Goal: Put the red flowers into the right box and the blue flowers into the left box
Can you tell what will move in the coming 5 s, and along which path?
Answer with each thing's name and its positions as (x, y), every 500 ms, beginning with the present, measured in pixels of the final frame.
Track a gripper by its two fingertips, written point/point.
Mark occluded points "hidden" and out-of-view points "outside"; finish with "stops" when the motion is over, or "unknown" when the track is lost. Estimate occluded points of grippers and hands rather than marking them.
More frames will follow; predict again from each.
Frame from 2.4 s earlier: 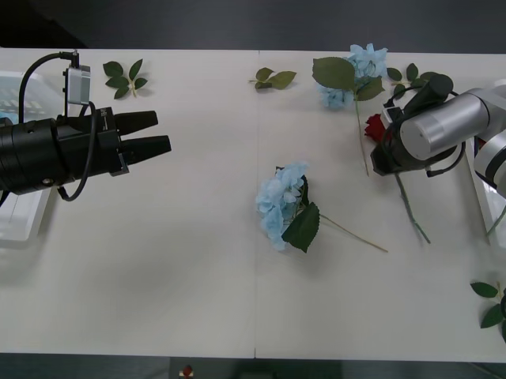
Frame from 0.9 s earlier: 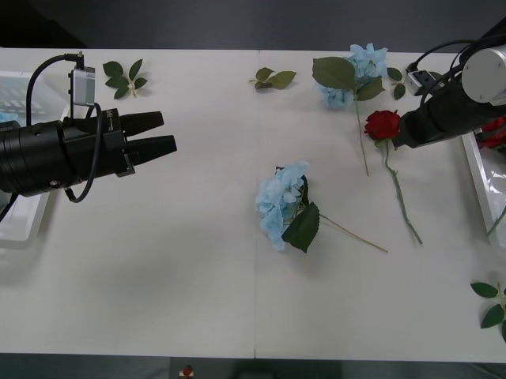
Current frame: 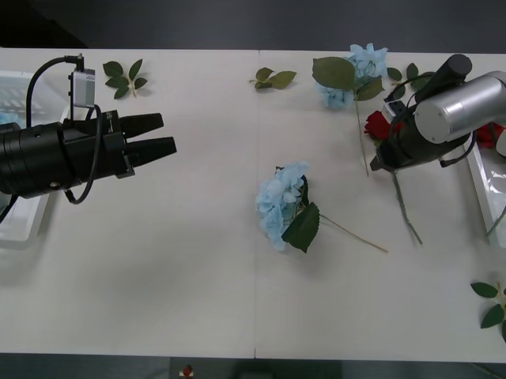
red rose: (389, 159) (389, 159) (389, 159) (389, 157) (391, 151) (393, 144) hidden hidden hidden hidden hidden
robot's right gripper: (374, 166)/(407, 158) (374, 175)/(406, 165) (382, 169)/(401, 163) (386, 167)/(396, 164) (391, 164)/(391, 164) (391, 147)/(391, 147) outside outside outside outside (470, 119)/(504, 108)

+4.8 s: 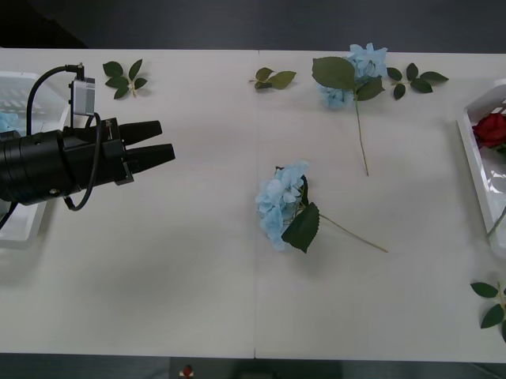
blue hydrangea: (352, 84) (352, 84) (352, 84) (352, 84) (351, 83) (346, 82) (308, 67) (250, 41) (192, 16) (183, 16) (173, 17)
robot's left gripper: (172, 149)/(161, 128) (172, 149)/(161, 128) (172, 149)/(161, 128) (171, 149)/(161, 128) (171, 149)/(161, 127) (171, 148)/(160, 127) (171, 148)/(160, 127) (171, 148)/(160, 127) (183, 148)/(173, 131) (215, 146)/(197, 132) (224, 121)/(200, 108)
robot's right gripper: outside (412, 112)/(445, 105) (343, 117)/(373, 114) (335, 114)/(365, 115) (336, 121)/(355, 121) (348, 122)/(348, 122) (351, 90)/(351, 90) (303, 44)/(303, 44) (209, 48)/(209, 48) (190, 56)/(190, 56) (191, 54)/(191, 54)

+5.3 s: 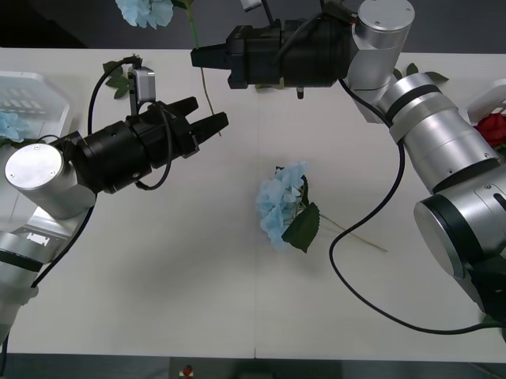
blue hydrangea: (168, 17) (171, 15) (167, 11) (158, 8) hidden hidden hidden (11, 114) (12, 112) stops
robot's left gripper: (224, 116)/(198, 102) (227, 106)/(211, 98) (219, 102)/(219, 102) (178, 92)/(178, 92) (5, 105)/(5, 105) outside outside outside outside (12, 153)/outside (95, 157)/(79, 137)
robot's right gripper: (191, 54)/(191, 54) (191, 53)/(191, 53) (191, 51)/(191, 51) (182, 62)/(193, 52) (221, 97)/(230, 80) (317, 151)/(318, 122) (351, 191)/(353, 160) (350, 219)/(353, 184) (316, 226)/(322, 192) (306, 225)/(314, 197) (310, 209)/(310, 209)

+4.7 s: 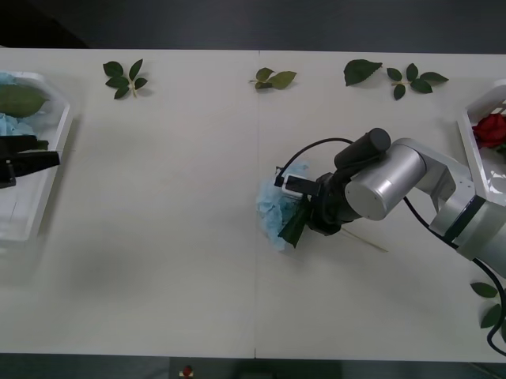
blue hydrangea: (294, 208) (292, 203) (281, 118) (225, 81) (169, 44) (125, 29) (86, 19) (46, 9) hidden hidden hidden
robot's left gripper: (59, 156)/(41, 141) (117, 162)/(102, 139) (136, 173)/(125, 150) (179, 167)/(171, 149) (220, 161)/(213, 146) (216, 148)/(214, 146) (194, 143)/(194, 143) (88, 99)/(88, 99) outside outside outside
robot's right gripper: (308, 219)/(312, 203) (306, 206)/(306, 206) (286, 139)/(286, 139) (208, 83)/(208, 82) (161, 71)/(161, 71) (160, 70)/(160, 70) (155, 68)/(164, 68) (185, 70)/(200, 67) (264, 130)/(270, 109) (312, 128)/(308, 99) (305, 138)/(304, 109)

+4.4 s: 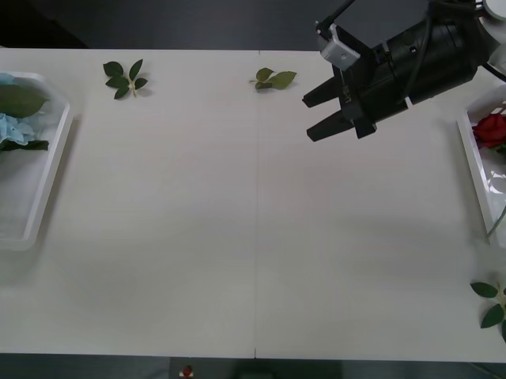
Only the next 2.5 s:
robot's left gripper: outside outside outside outside (90, 157)/(80, 140) (163, 166)/(149, 147)
robot's right gripper: (309, 131)/(305, 103) (308, 134)/(306, 105) (299, 143)/(296, 113) (301, 142)/(299, 112) (302, 144)/(300, 115) (302, 146)/(299, 113)

